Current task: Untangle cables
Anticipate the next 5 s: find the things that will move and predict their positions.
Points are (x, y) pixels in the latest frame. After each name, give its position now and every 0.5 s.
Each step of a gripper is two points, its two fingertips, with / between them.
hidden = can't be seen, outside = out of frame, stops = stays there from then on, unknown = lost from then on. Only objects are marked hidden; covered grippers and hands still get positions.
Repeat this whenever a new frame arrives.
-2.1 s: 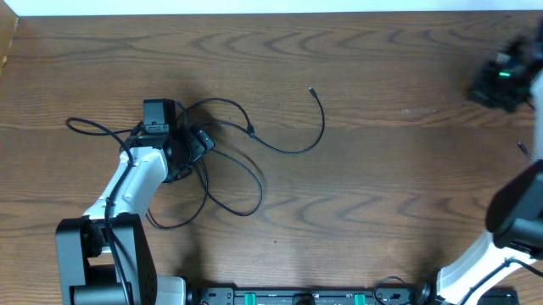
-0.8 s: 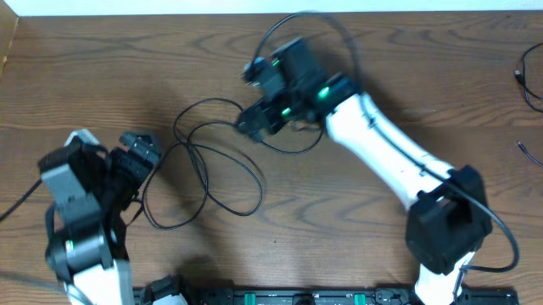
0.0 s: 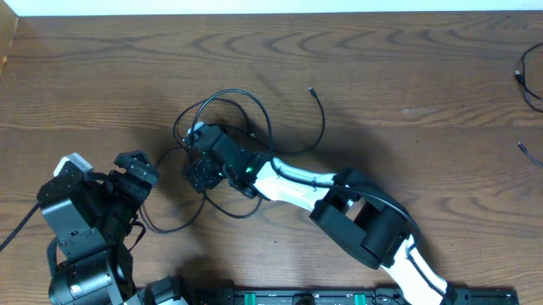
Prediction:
long black USB cable: (228, 159) (254, 149) (283, 138) (296, 133) (295, 136) (298, 136) (296, 136) (297, 134) (305, 127) (322, 114) (339, 100)
robot's right gripper: (185, 171)/(210, 150) (216, 154)/(216, 154) (304, 103)/(304, 103) (247, 139)/(269, 125) (250, 141)/(285, 131) (255, 133)/(292, 131) (242, 130)/(280, 126) (260, 130)/(297, 121) (276, 118)/(307, 102) (292, 121)/(294, 119) (322, 104)/(322, 104)

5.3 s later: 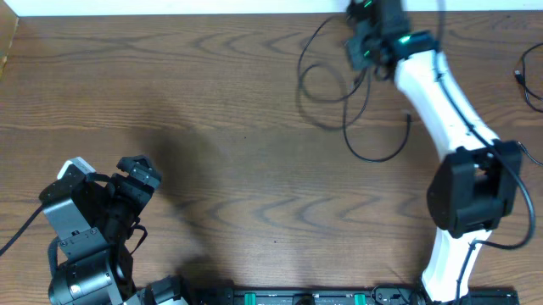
long black USB cable: (350, 91) (379, 90) (408, 89) (420, 89) stops
robot's right gripper: (361, 41)/(361, 41) (429, 16)/(429, 16) (438, 72)/(451, 74) (437, 78)/(481, 93) (376, 144)/(408, 168) (372, 133)/(394, 163) (377, 133)/(398, 156) (393, 144)/(393, 144) (409, 56)/(409, 56) (370, 103)/(398, 103) (357, 142)/(375, 133)

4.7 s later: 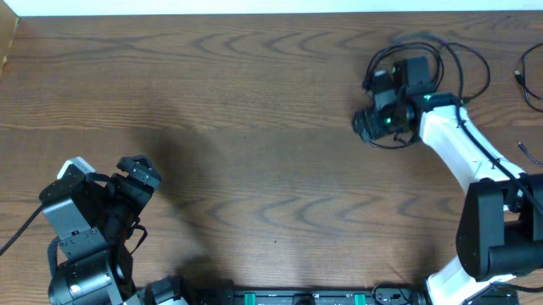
long black USB cable: (418, 87) (419, 87) (418, 84) (421, 69) (437, 60) stops
robot's right gripper: (355, 127)/(380, 118) (361, 148)/(372, 142) (357, 114)/(357, 114) (376, 41)/(376, 41) (423, 21)/(423, 21) (424, 44)/(424, 44) (424, 41)/(466, 30) (449, 25)/(502, 8) (441, 53)/(501, 30) (444, 94)/(515, 70) (461, 146)/outside

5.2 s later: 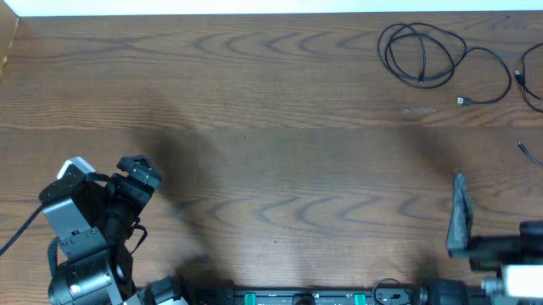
robot's right gripper: (458, 176)/outside (451, 245)/outside (484, 262)/outside (485, 230)/outside (491, 206)/outside (470, 208)/outside (439, 174)/(512, 167) (424, 161)/(481, 161) (436, 166)/(489, 172) (436, 169)/(488, 175) (425, 169)/(477, 172)

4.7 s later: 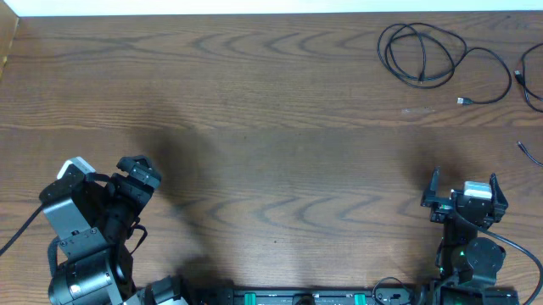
robot's left gripper: (117, 191)/(144, 156) (117, 191)/(144, 156) (117, 191)/(144, 156) (117, 191)/(144, 156) (117, 191)/(144, 156) (117, 191)/(144, 156) (123, 189)/(150, 156) (144, 200)/(180, 182) (158, 182)/(198, 180) (169, 175)/(210, 175) (165, 172)/(209, 175)
robot's right gripper: (437, 169)/(489, 175) (424, 167)/(473, 173) stops

